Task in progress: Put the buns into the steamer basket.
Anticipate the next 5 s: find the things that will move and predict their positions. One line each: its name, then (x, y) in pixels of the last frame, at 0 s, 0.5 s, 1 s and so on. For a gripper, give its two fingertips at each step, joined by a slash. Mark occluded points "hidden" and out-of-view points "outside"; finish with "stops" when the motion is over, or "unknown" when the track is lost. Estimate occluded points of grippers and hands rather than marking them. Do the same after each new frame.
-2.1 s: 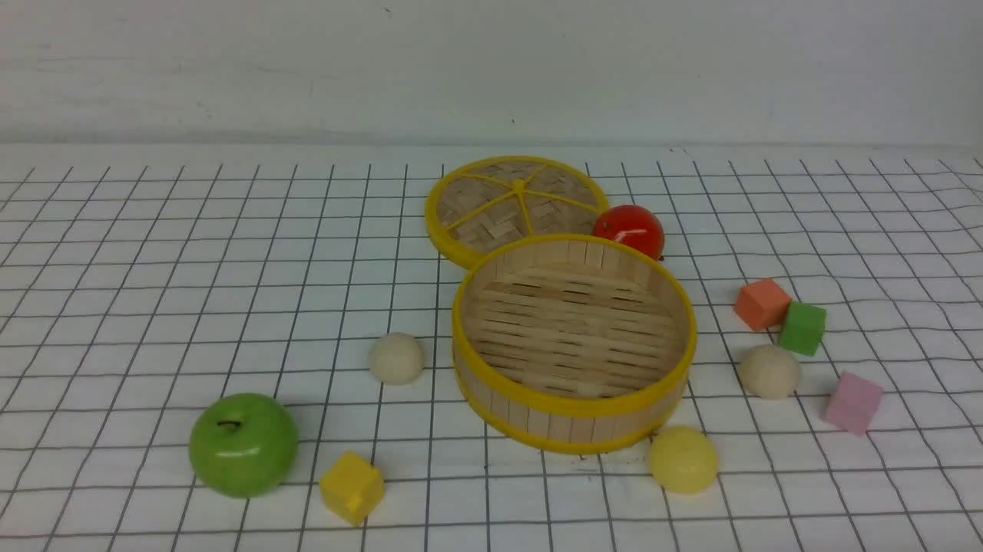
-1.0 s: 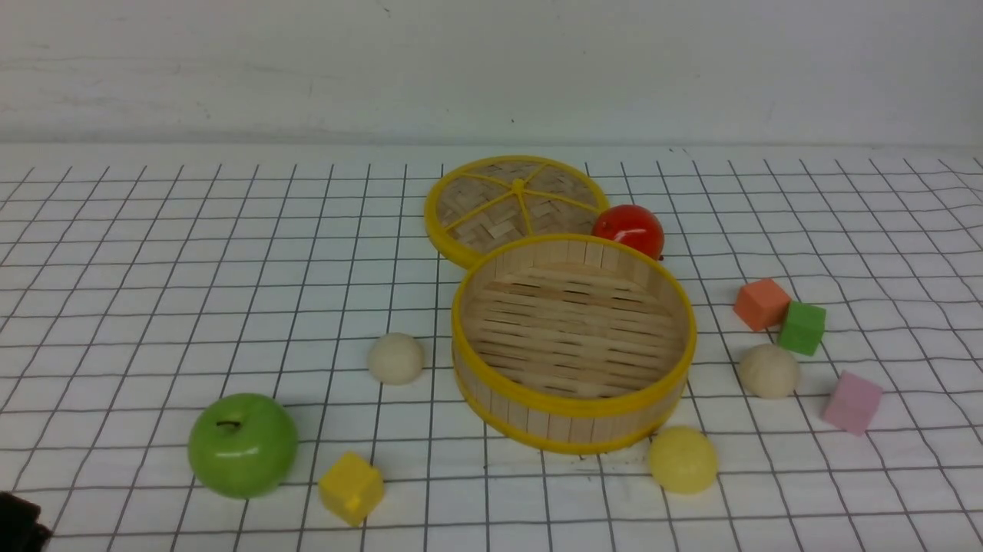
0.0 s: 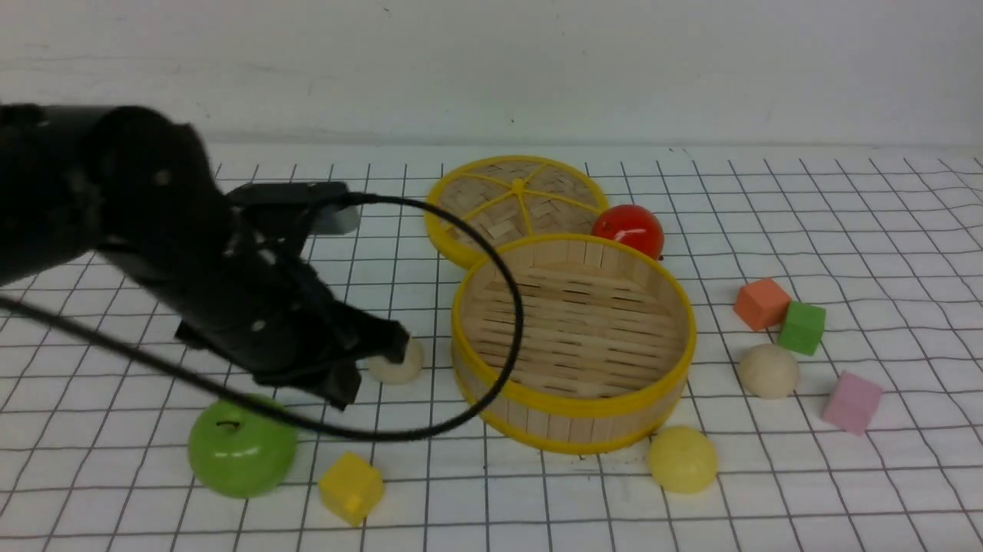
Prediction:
white bun: (396, 359) (396, 359) (396, 359) (427, 354) (478, 346) (528, 337) stops
robot's left gripper: (337, 398)/(338, 398) (391, 337)/(409, 341) (389, 339)/(419, 346) (403, 347)/(404, 347) (495, 252)/(495, 252) (515, 313)/(547, 326) (455, 193)/(458, 194) (211, 409)/(211, 409) (176, 475)/(176, 475) stops
robot's right gripper: outside outside outside outside outside outside outside outside outside (851, 442)/(854, 441) (673, 439)/(693, 434)

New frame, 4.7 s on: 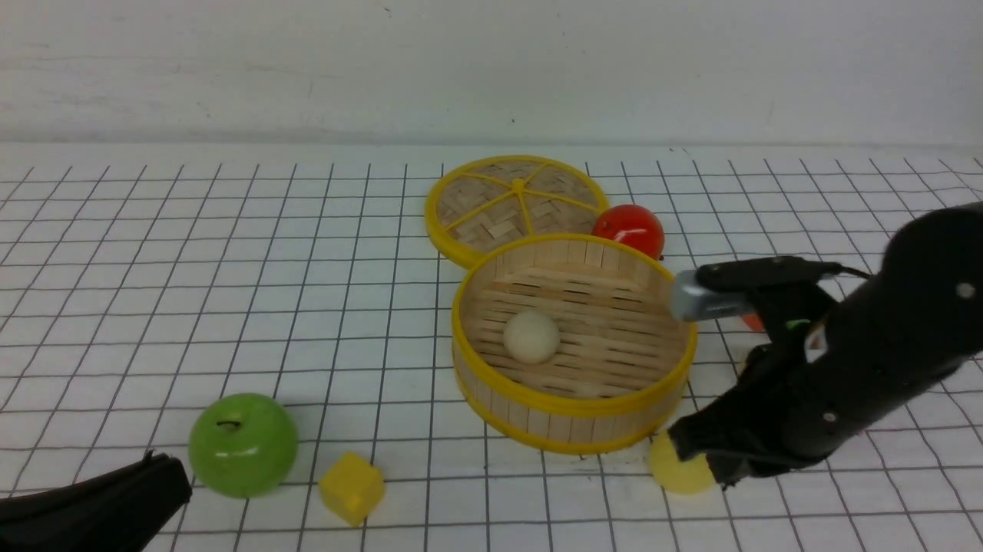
yellow bun: (682, 460) (682, 460) (684, 460) (666, 428) (623, 367) (613, 351) stops
white bun: hidden hidden hidden hidden (769, 371) (769, 371) (769, 371) (769, 371) (742, 347) (628, 252) (610, 263)
robot's right gripper: (725, 466)/(727, 465) (660, 436)/(695, 428) (663, 442)/(688, 436) (705, 386)/(708, 385) (611, 324)/(617, 322) (609, 285)/(658, 274) (764, 331)/(801, 332) (746, 350)/(781, 351) (768, 330)/(772, 330) (604, 241)/(610, 241) (577, 237)/(628, 233)

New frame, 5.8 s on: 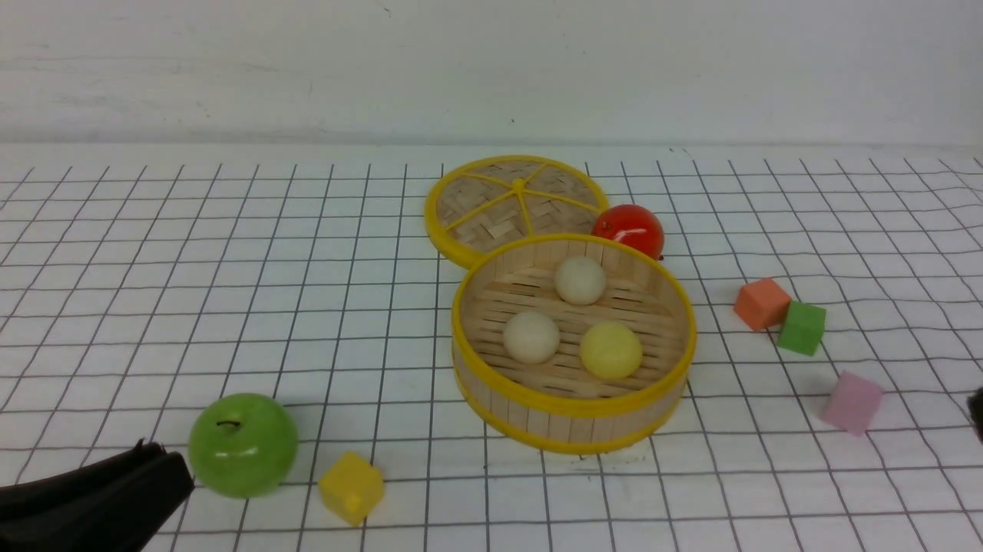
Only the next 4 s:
robot's left gripper: (166, 463)/(182, 472) (165, 463)/(183, 473) (165, 465)/(184, 475) (166, 470)/(186, 481) (132, 445)/(151, 454) outside stops
robot's right gripper: (968, 408)/(968, 408) outside outside stops

